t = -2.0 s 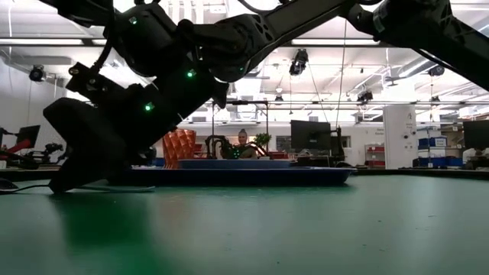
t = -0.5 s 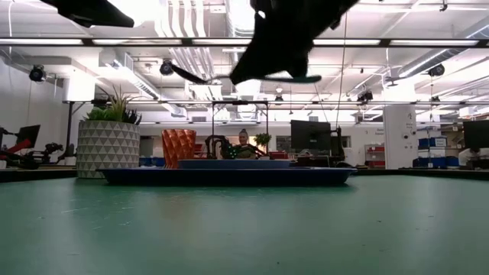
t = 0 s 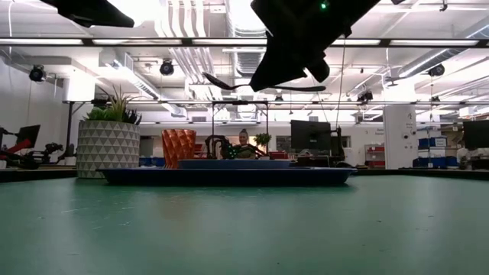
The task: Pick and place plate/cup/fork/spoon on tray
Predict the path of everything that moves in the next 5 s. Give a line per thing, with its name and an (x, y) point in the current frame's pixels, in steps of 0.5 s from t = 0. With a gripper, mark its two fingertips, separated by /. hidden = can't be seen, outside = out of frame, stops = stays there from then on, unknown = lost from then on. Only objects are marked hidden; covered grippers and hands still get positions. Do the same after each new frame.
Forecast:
spoon with teal handle: (264, 85) (264, 89) (265, 94) (265, 99) (261, 89) (286, 120) (301, 162) (303, 167) (303, 168) (303, 168) hidden
right gripper: (254, 91)/(250, 85) (255, 95)/(251, 89) (256, 99)/(251, 93) (257, 103)/(252, 98) (255, 93)/(251, 89) (287, 124)/(282, 121) (301, 162)/(298, 160) (302, 169)/(299, 167) (303, 169)/(300, 167) (305, 169)/(299, 167) (309, 169)/(298, 167)

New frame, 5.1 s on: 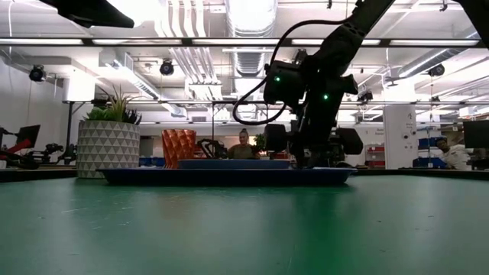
left gripper: (133, 26)/(134, 22) (133, 26)/(134, 22) (126, 35)/(128, 31) (118, 36)/(119, 32) (114, 36)/(113, 32) (114, 55)/(113, 51) (115, 70)/(114, 66) (116, 82)/(116, 78) (116, 96)/(117, 91) (114, 107)/(116, 102) (113, 117)/(116, 112)
right gripper: (310, 169)/(298, 167) (297, 141)/(283, 138) (300, 123)/(291, 119) (317, 109)/(314, 105) (349, 87)/(347, 83) (373, 60)/(373, 57) (384, 53)/(384, 49) (382, 70)/(383, 66) stops

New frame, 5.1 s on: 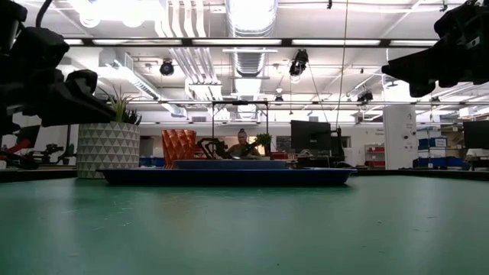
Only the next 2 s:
left gripper: (113, 119)/(115, 114) (112, 125)/(115, 120) (112, 131)/(115, 125) (108, 142)/(113, 135) (104, 154)/(110, 144)

